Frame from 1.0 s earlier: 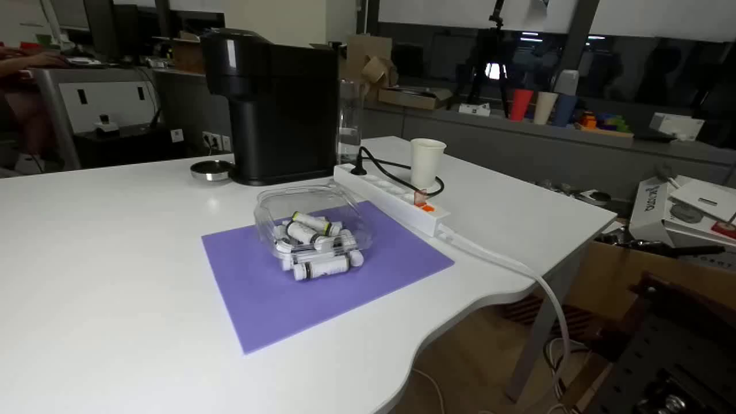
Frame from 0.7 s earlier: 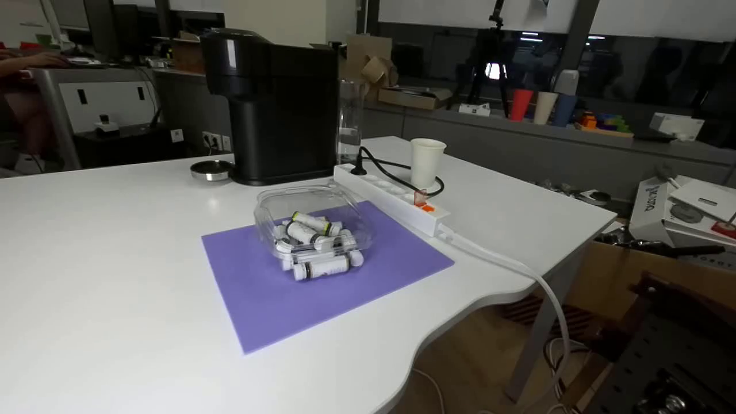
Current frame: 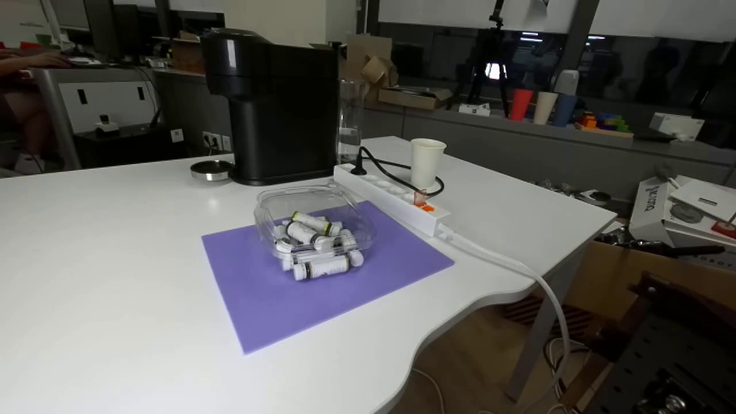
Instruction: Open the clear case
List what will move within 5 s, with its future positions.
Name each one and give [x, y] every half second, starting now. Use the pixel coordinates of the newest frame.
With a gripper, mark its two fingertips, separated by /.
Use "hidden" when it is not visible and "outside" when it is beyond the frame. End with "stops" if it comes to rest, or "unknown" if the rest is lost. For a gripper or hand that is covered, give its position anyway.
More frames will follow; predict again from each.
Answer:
black robot gripper: outside outside outside [359, 47]/[404, 58] [352, 83]/[393, 89] [344, 128]/[379, 127] [336, 173]/[365, 166] [330, 185]/[358, 177] [324, 191]/[352, 184] [318, 194]/[342, 190] [314, 191]/[336, 190]

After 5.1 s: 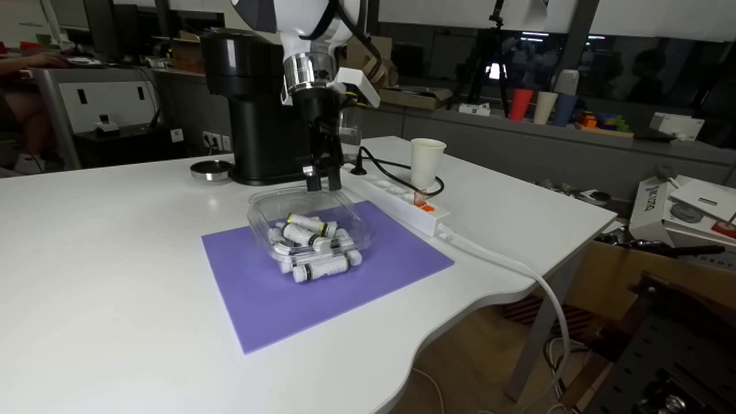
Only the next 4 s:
clear plastic lid: [308, 219] [303, 214] [298, 209] [280, 201] [262, 193] [241, 193] [220, 217] [199, 252] [178, 287]
black robot gripper: [314, 191]/[335, 190] [304, 180]/[323, 180] [294, 174]/[312, 174] [276, 158]/[292, 154] [258, 141]/[273, 133] [222, 145]/[238, 136] [217, 135]/[241, 129] [228, 118]/[262, 117] [238, 101]/[284, 105]

